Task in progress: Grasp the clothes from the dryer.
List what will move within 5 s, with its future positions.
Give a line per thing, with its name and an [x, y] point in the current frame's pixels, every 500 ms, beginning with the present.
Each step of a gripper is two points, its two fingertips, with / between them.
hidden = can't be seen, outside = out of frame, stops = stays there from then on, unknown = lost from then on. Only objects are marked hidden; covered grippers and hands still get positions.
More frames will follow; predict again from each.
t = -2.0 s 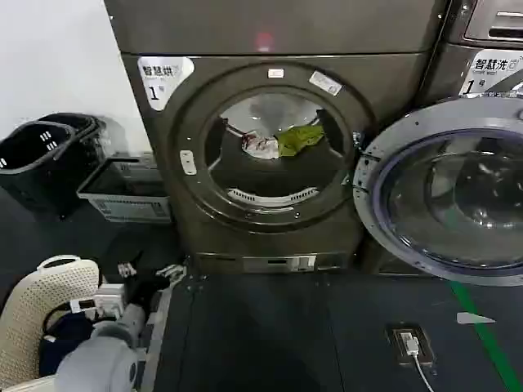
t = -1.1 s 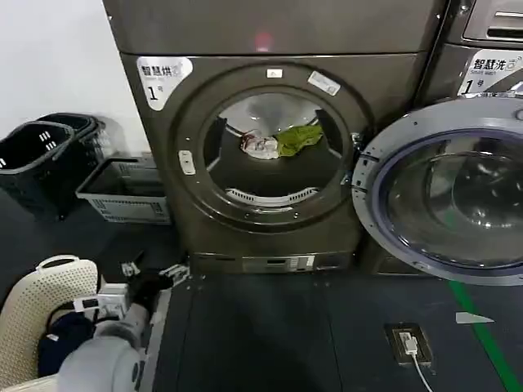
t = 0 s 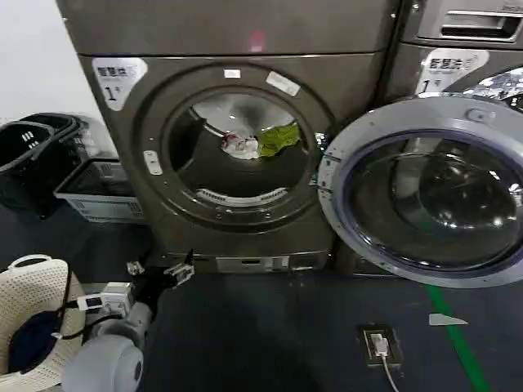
white and red patterned garment: [240, 145] [234, 145] [223, 145] [219, 145] [218, 148] [217, 155] [217, 162] [216, 170] [215, 175] hidden hidden

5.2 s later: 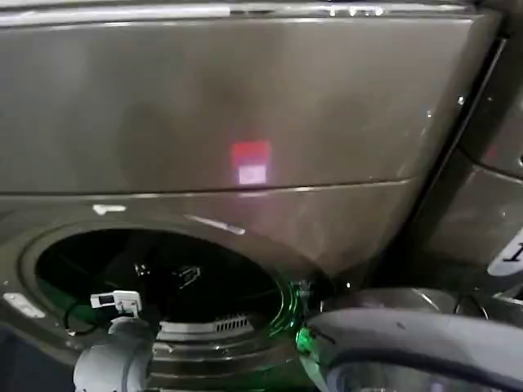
robot's left gripper: [168, 251]/[198, 253] [171, 232]/[200, 233] [188, 188]/[213, 190] [201, 170]/[223, 175] [215, 171]/[231, 187] [216, 201]/[218, 222] [204, 210]/[202, 231] [206, 203]/[203, 225] [206, 222]/[206, 222] [205, 220]/[205, 220] [212, 198]/[212, 198]

